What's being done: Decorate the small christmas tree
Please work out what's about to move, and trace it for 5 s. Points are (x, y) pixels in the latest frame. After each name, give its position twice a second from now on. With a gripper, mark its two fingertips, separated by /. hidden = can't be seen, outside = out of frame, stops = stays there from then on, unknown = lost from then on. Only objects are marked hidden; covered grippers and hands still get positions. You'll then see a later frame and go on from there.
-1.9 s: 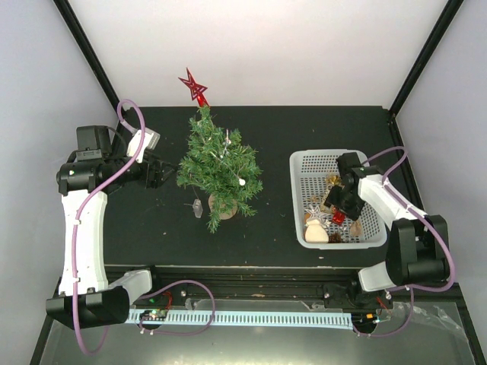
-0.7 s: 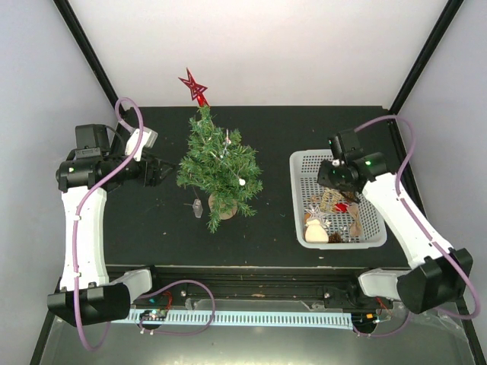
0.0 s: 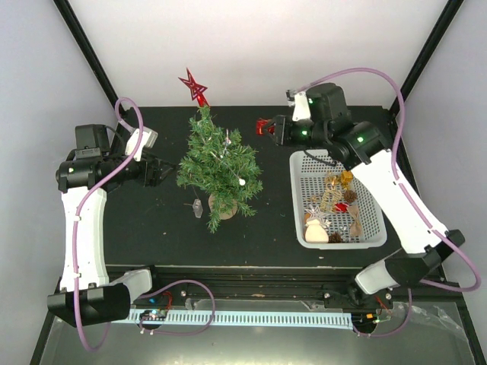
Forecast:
red gift box ornament: (263, 127) (259, 159) (256, 169) (249, 173) (244, 173) stops
robot's left gripper: (158, 159)/(174, 167) (158, 159)/(174, 168) (159, 160)/(175, 168) (160, 164)/(176, 172) (161, 165)/(177, 173) (161, 165)/(177, 173) (161, 167)/(177, 175) (162, 169)/(178, 176) (159, 169)/(176, 177) (153, 164)/(172, 174) (150, 162)/(169, 172)
robot's right gripper: (263, 130)/(271, 130) (259, 161)/(267, 160) (258, 173)/(266, 172) (250, 174)/(258, 174) (242, 173)/(251, 173) (237, 175)/(253, 174) (241, 174)/(255, 173) (245, 175)/(251, 175) (250, 173)/(264, 171) (288, 182)/(304, 183) (329, 186)/(349, 195)

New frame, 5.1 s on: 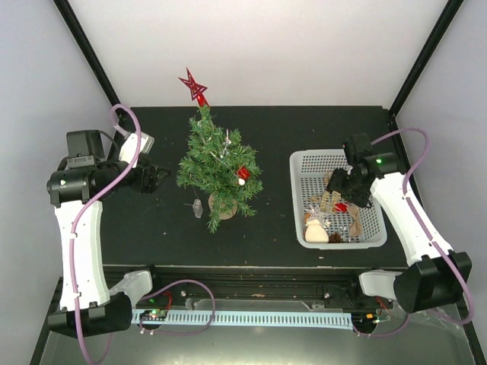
small Christmas tree with red star: (218, 164) (218, 164) (218, 164) (218, 164) (218, 164) (221, 163) (227, 161) (231, 157) stops
robot's left gripper: (150, 162)/(169, 172) (148, 161)/(165, 166) (177, 176)/(190, 178) (191, 192)/(201, 192) (202, 204)/(211, 204) (210, 208)/(215, 207) (216, 206)/(220, 204) (220, 191)/(224, 190) (219, 176)/(223, 176) (212, 189)/(218, 189) (209, 197)/(215, 197)
robot's right gripper: (331, 189)/(351, 199) (329, 180)/(348, 190) (323, 176)/(341, 186) (324, 174)/(342, 184) (325, 174)/(342, 183) (327, 179)/(344, 189) (328, 180)/(345, 190) (328, 180)/(345, 190) (327, 179)/(344, 189) (316, 178)/(333, 186) (310, 175)/(327, 183)

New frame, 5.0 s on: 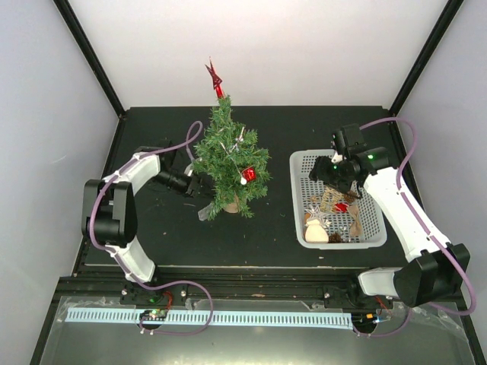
small Christmas tree with red star: (231, 157) (231, 157) (231, 157) (231, 157) (231, 157) (231, 157) (230, 157) (217, 164) (207, 167) (201, 163) (197, 160)
red gift box ornament: (249, 174) (249, 174) (249, 174) (249, 174) (249, 174) (249, 174) (247, 175) (233, 183) (223, 184) (222, 175) (222, 167)
clear battery box of string lights: (206, 211) (206, 210) (206, 209) (205, 208) (205, 208) (205, 208) (205, 209) (194, 214) (187, 217) stops
robot's left gripper: (209, 196)/(214, 196) (203, 200)/(210, 200) (193, 198)/(201, 197) (178, 190)/(190, 188) (170, 177)/(182, 177) (168, 178)/(180, 178) (166, 178)/(178, 179) (164, 177)/(177, 179) (156, 176)/(170, 180) (151, 187)/(166, 190) (156, 191)/(168, 193)
robot's right gripper: (310, 175)/(327, 183) (306, 178)/(322, 184) (282, 172)/(290, 176) (265, 172)/(270, 175) (251, 180)/(256, 183) (244, 191)/(249, 194) (243, 199)/(246, 200) (230, 211)/(231, 211) (224, 203)/(224, 203) (223, 192)/(223, 192) (227, 192)/(228, 193)

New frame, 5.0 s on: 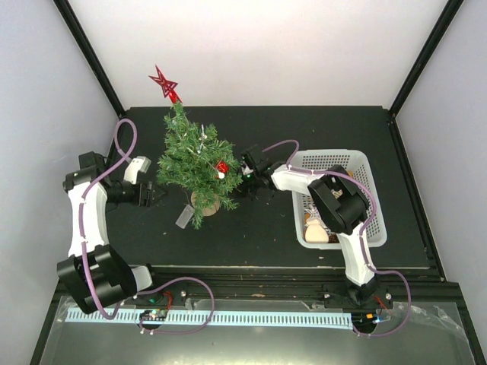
small Christmas tree with red star: (197, 160) (197, 160) (196, 155) (201, 148) (208, 142) (202, 148) (186, 153) (183, 152) (181, 152) (184, 150) (189, 148)
red gift box ornament: (222, 167) (222, 167) (207, 173) (197, 168) (199, 162) (197, 171) (172, 178) (176, 179) (176, 178) (185, 172) (200, 165)
clear battery box of string lights: (185, 217) (185, 217) (184, 211) hidden hidden hidden hidden hidden hidden hidden (177, 170)
robot's left gripper: (155, 191)/(168, 193) (169, 185)/(180, 186) (178, 160)/(190, 163) (200, 146)/(208, 150) (215, 142)/(218, 148) (211, 148)/(214, 154) (203, 153)/(207, 159) (195, 152)/(199, 159) (188, 152)/(194, 158) (178, 146)/(188, 149) (163, 142)/(172, 142)
robot's right gripper: (227, 192)/(228, 193) (228, 174)/(239, 181) (240, 166)/(251, 172) (250, 180)/(262, 185) (255, 191)/(266, 194) (250, 173)/(262, 175) (250, 176)/(262, 178) (251, 180)/(264, 182) (253, 183)/(265, 185) (253, 185)/(265, 187) (253, 187)/(266, 189)

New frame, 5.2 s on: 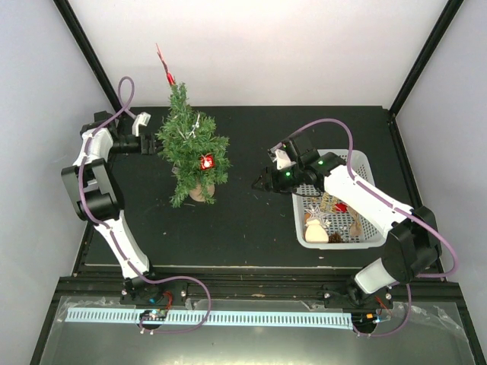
small Christmas tree with red star: (192, 146) (192, 146) (192, 146) (192, 146) (192, 146) (192, 146) (192, 145) (192, 144) (191, 144) (190, 139) (189, 133)
red gift box ornament: (206, 162) (206, 162) (206, 162) (206, 162) (206, 162) (206, 162) (207, 161) (204, 162) (202, 163) (191, 160) (177, 155)
robot's left gripper: (164, 144)/(172, 144) (161, 145)/(169, 146) (155, 152)/(161, 153) (153, 172)/(159, 175) (169, 192)/(175, 198) (183, 188)/(190, 197) (181, 186)/(186, 192) (180, 188)/(182, 190) (172, 189)/(174, 191) (162, 176)/(164, 177) (158, 162)/(162, 164)
robot's right gripper: (253, 187)/(265, 189) (252, 186)/(265, 188) (253, 187)/(264, 189) (247, 165)/(248, 165) (235, 145)/(236, 146) (238, 157)/(239, 157) (239, 156)/(240, 157) (241, 162)/(242, 163) (240, 160)/(241, 161) (243, 166)/(244, 167) (245, 180)/(247, 180)

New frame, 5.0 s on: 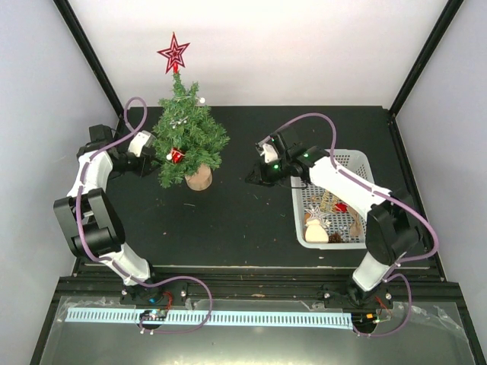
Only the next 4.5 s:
brown pine cone ornament: hidden hidden hidden (350, 196) (350, 196) (350, 195) (351, 192) hidden (255, 135) (238, 133)
robot's left gripper: (157, 161)/(162, 164) (142, 155)/(160, 162) (124, 156)/(146, 162) (134, 164)/(155, 169) (137, 165)/(157, 170) (140, 167)/(159, 172) (141, 168)/(160, 173) stops
robot's right gripper: (246, 181)/(248, 181) (253, 175)/(267, 177) (302, 166)/(317, 171) (342, 190)/(358, 198) (344, 194)/(360, 203) (349, 194)/(357, 198) (352, 191)/(359, 195) (339, 173)/(346, 176) (284, 137)/(294, 139) (234, 128)/(243, 130)

